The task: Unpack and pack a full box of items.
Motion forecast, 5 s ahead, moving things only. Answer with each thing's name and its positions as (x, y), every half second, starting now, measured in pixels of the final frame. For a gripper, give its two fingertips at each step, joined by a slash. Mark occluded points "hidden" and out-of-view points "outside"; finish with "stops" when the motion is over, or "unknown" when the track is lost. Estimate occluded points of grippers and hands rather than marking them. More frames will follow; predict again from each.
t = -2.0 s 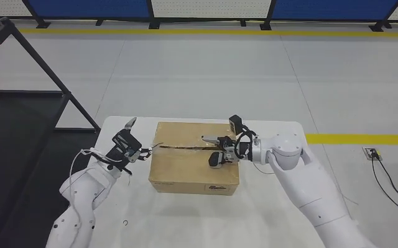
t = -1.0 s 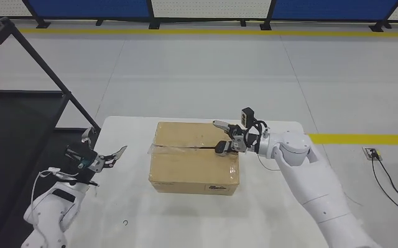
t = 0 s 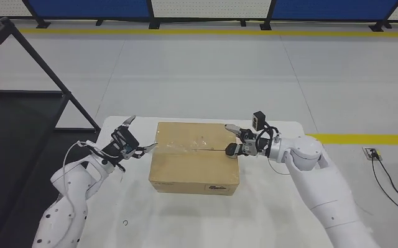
clear tape strip: (178, 147) (178, 147) (180, 146) (180, 147) (179, 149) (178, 152) (177, 154) (175, 156) stops
robot's left gripper: (131, 113)/(158, 145) (134, 114)/(160, 147) (153, 107)/(169, 142) (162, 112)/(173, 150) (155, 109)/(169, 148) (163, 112)/(176, 148) (171, 125)/(177, 166) (143, 111)/(167, 148) (93, 126)/(131, 155) (97, 141)/(133, 166) (98, 143)/(133, 168)
robot's right gripper: (226, 124)/(227, 150) (226, 125)/(227, 151) (226, 125)/(227, 151) (226, 125)/(227, 151) (226, 125)/(227, 151) (226, 125)/(227, 151) (226, 125)/(227, 151) (224, 128)/(225, 154) (226, 131)/(226, 154) (219, 147)/(222, 162) (213, 164)/(219, 167)

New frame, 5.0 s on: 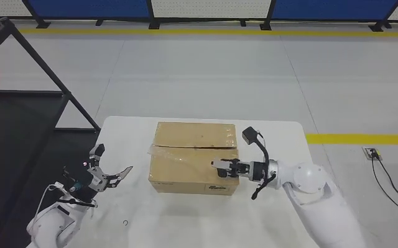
clear tape strip: (174, 157) (174, 157) (174, 157) (174, 157) (174, 157) (174, 157) (173, 154) (169, 150) (166, 146) (167, 143) (170, 144)
robot's left gripper: (98, 143)/(133, 168) (102, 143)/(137, 170) (102, 145)/(136, 172) (101, 146)/(135, 172) (98, 147)/(133, 172) (97, 148)/(132, 173) (118, 143)/(151, 165) (126, 143)/(156, 165) (125, 142)/(155, 164) (127, 143)/(156, 166) (122, 142)/(152, 165)
robot's right gripper: (213, 164)/(219, 167) (202, 193)/(225, 160) (194, 196)/(220, 158) (196, 184)/(212, 162) (197, 164)/(197, 163) (195, 163)/(195, 162) (187, 157)/(187, 157) (181, 148)/(181, 148) (174, 140)/(174, 140) (178, 136)/(178, 136) (186, 138)/(187, 138)

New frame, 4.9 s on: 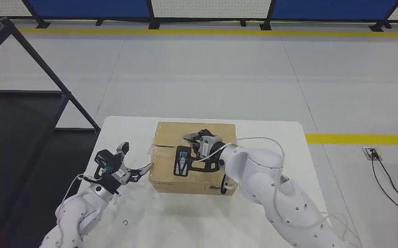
clear tape strip: (171, 144) (167, 143) (159, 131) (161, 130) (163, 130) (167, 130) (174, 136) (177, 138) (184, 142) (187, 144) (188, 145)
robot's left gripper: (124, 142)/(154, 165) (124, 140)/(155, 163) (127, 143)/(156, 165) (127, 143)/(156, 165) (126, 142)/(155, 165) (105, 134)/(139, 153) (114, 126)/(148, 146) (119, 127)/(153, 148) (121, 125)/(155, 147) (125, 125)/(158, 147) (131, 125)/(162, 147)
robot's right gripper: (187, 138)/(187, 138) (179, 132)/(179, 132) (161, 125)/(161, 124) (162, 126)/(162, 126) (174, 130)/(174, 130) (180, 130)/(180, 129) (195, 133)/(195, 133) (198, 133)/(198, 133) (212, 138)/(212, 138) (216, 142)/(216, 142) (217, 143)/(216, 143)

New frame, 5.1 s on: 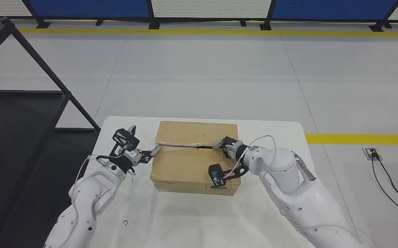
robot's left gripper: (132, 125)/(163, 148) (134, 126)/(164, 148) (134, 126)/(165, 148) (130, 124)/(162, 145) (83, 135)/(125, 149) (67, 150)/(110, 162) (70, 148)/(112, 162) (76, 147)/(116, 162) (77, 152)/(117, 166) (83, 153)/(122, 169) (87, 153)/(125, 170)
robot's right gripper: (216, 144)/(216, 144) (218, 148)/(214, 140) (223, 147)/(219, 137) (221, 137)/(220, 132) (204, 140)/(204, 140) (171, 143)/(171, 143) (173, 145)/(172, 145) (170, 132)/(170, 131) (173, 134)/(173, 134) (169, 137)/(169, 136) (164, 144)/(164, 143)

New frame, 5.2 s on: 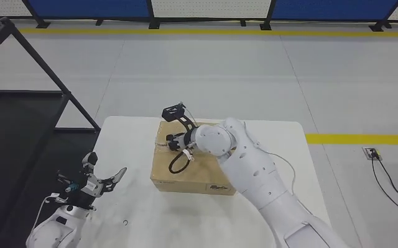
robot's left gripper: (90, 152)/(127, 170) (93, 151)/(130, 169) (98, 150)/(134, 169) (103, 148)/(138, 168) (104, 147)/(139, 167) (105, 147)/(139, 167) (99, 149)/(134, 168) (90, 151)/(126, 169) (82, 154)/(119, 170) (78, 155)/(117, 171) (82, 154)/(119, 171)
robot's right gripper: (166, 144)/(166, 144) (170, 147)/(170, 147) (181, 146)/(181, 146) (201, 146)/(201, 146) (216, 146)/(216, 146) (216, 147)/(216, 147) (202, 145)/(202, 145) (180, 153)/(180, 153) (162, 152)/(162, 152) (159, 148)/(160, 148) (164, 140)/(164, 140)

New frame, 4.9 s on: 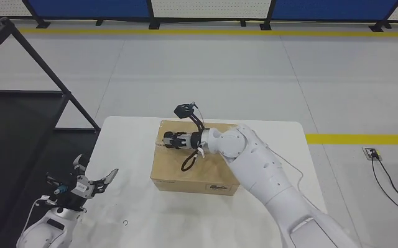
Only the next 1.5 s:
robot's left gripper: (81, 154)/(119, 171) (82, 154)/(119, 171) (86, 152)/(122, 171) (90, 151)/(126, 171)
robot's right gripper: (162, 141)/(162, 140) (170, 145)/(170, 145) (195, 144)/(195, 144) (222, 146)/(222, 146)

